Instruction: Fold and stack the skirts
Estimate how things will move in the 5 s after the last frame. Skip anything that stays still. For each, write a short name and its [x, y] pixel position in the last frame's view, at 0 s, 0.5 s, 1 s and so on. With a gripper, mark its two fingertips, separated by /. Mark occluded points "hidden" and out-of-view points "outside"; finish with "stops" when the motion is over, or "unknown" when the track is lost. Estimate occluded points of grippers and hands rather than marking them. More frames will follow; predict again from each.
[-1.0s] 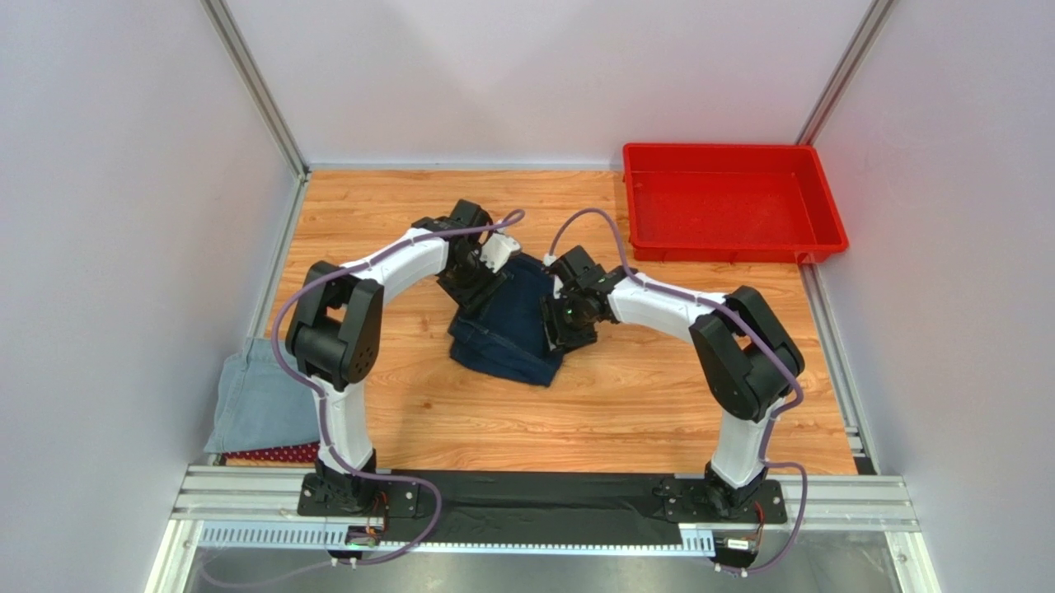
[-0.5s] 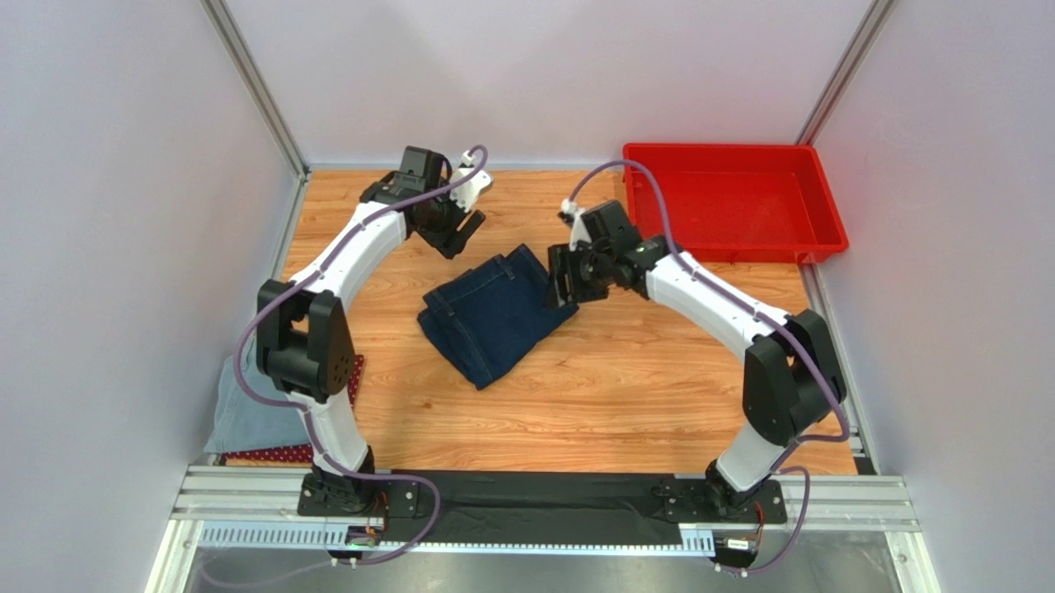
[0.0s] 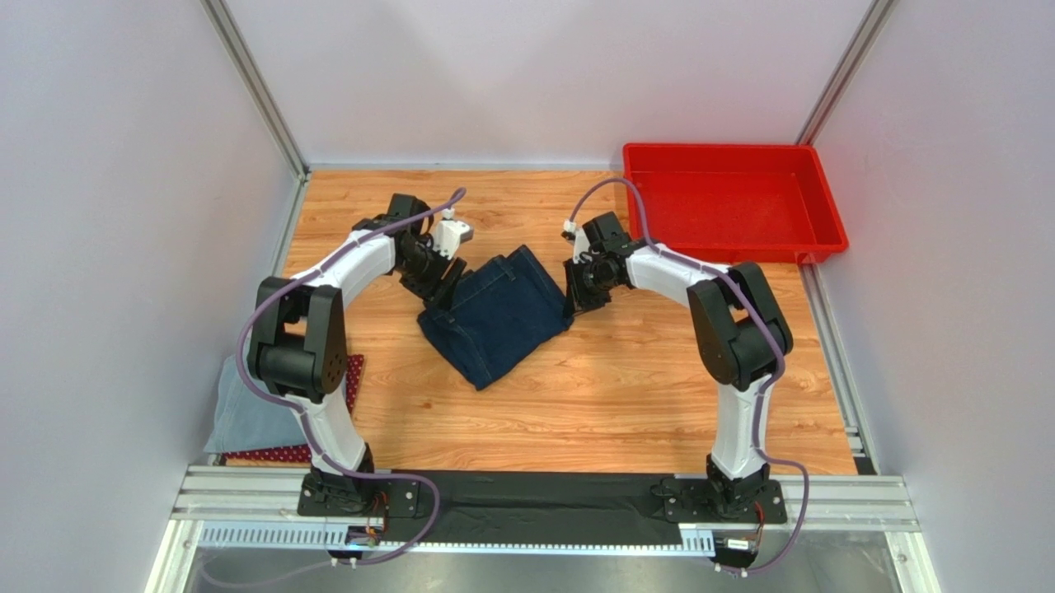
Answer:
dark blue denim skirt: [498, 315] [504, 327] [509, 336] [511, 336] [487, 342] [417, 365] [359, 380] [323, 375] [298, 378] [284, 379] [279, 377]
left gripper: [460, 269]/[433, 306] [458, 269]/[440, 314] [459, 273]/[448, 324] [463, 299]/[456, 338] [437, 331]/[431, 336] [381, 343]/[374, 346] [337, 356]/[329, 358] [317, 354]/[307, 355] [276, 352]/[266, 352] [226, 346]/[215, 351] [213, 335]/[200, 341]
right gripper: [569, 273]/[574, 315] [575, 284]/[579, 331] [579, 292]/[583, 343] [577, 292]/[580, 343] [585, 280]/[582, 332] [595, 265]/[588, 319] [596, 264]/[592, 318] [598, 263]/[593, 316] stops

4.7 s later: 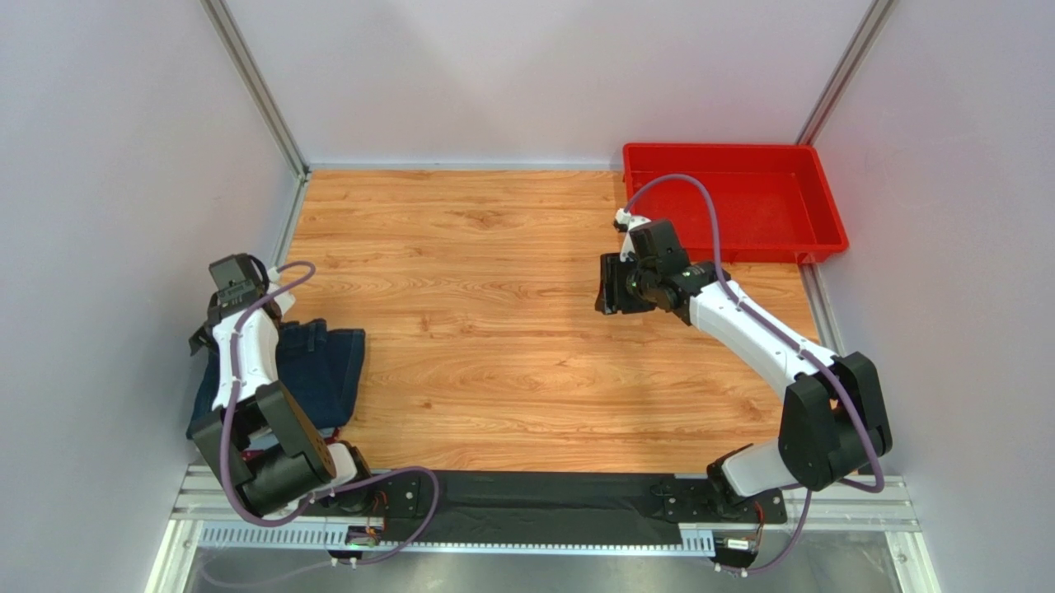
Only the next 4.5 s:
left gripper: [204, 341]/[193, 349] [220, 329]/[207, 333] [274, 332]/[260, 335] [311, 274]/[289, 321] [372, 329]/[341, 363] [358, 354]/[341, 374] [372, 365]/[344, 393] [394, 337]/[361, 381] [386, 341]/[353, 388] [392, 356]/[359, 410]
right gripper: [603, 257]/[597, 311] [602, 256]/[597, 310] [603, 253]/[598, 308] [618, 253]/[612, 307] [618, 272]/[612, 324] [618, 272]/[612, 324] [618, 272]/[612, 324] [628, 269]/[621, 322] [651, 268]/[642, 322] [663, 273]/[653, 329]

